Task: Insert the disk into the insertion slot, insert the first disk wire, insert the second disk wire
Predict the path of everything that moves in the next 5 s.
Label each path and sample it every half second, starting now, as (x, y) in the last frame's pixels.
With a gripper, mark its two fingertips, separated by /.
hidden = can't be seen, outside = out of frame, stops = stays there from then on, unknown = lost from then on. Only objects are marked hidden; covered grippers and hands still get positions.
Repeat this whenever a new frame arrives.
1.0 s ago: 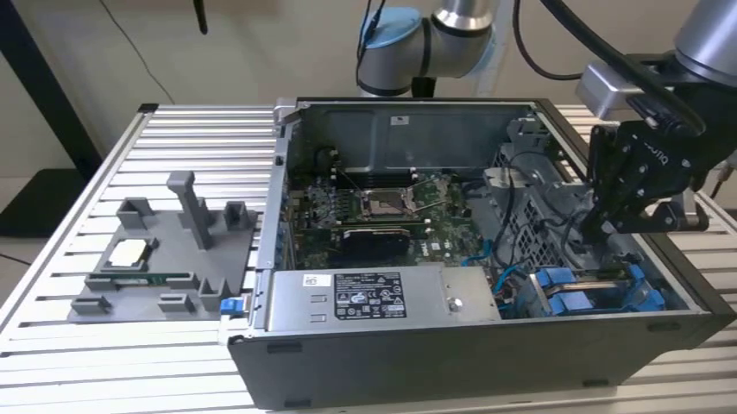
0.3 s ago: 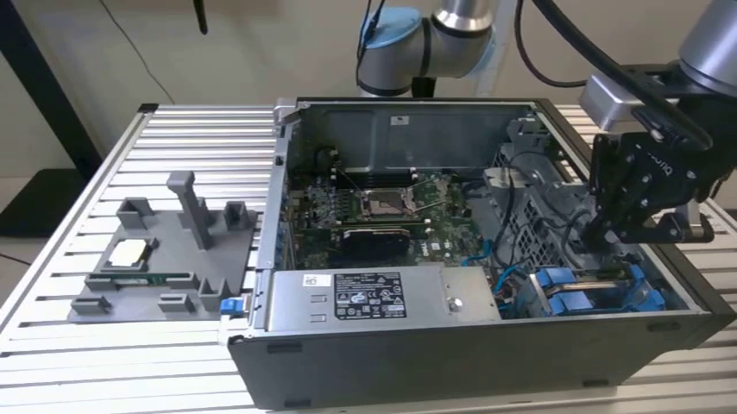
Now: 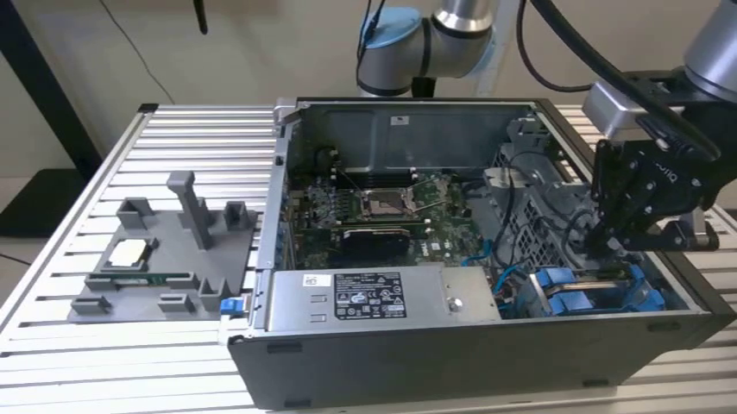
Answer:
gripper: (595, 248)/(598, 253) (594, 253)/(597, 258) (594, 254)/(597, 259) (596, 255)/(599, 260) (597, 257)/(600, 262) (596, 259)/(599, 264) (597, 260)/(600, 265) (597, 261)/(600, 266) (596, 262)/(599, 267) (595, 263)/(598, 268) (592, 261)/(599, 273)

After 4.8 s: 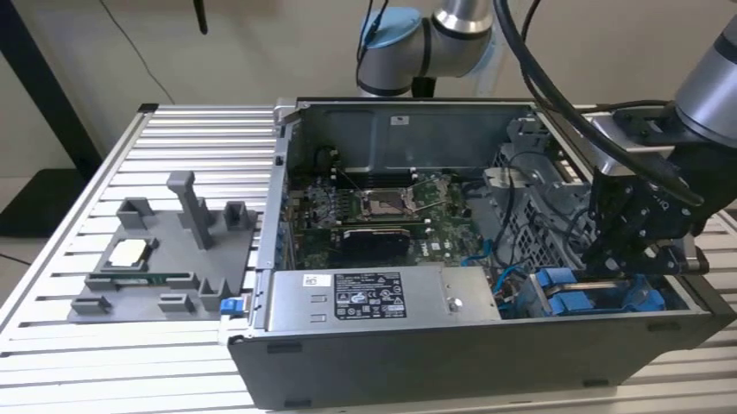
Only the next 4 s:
gripper: (593, 264)/(597, 270) (593, 259)/(600, 271) (596, 256)/(602, 268) (597, 255)/(604, 266) (599, 251)/(606, 263) (603, 246)/(610, 258) (606, 241)/(614, 253) (610, 237)/(617, 248) (612, 233)/(620, 245)

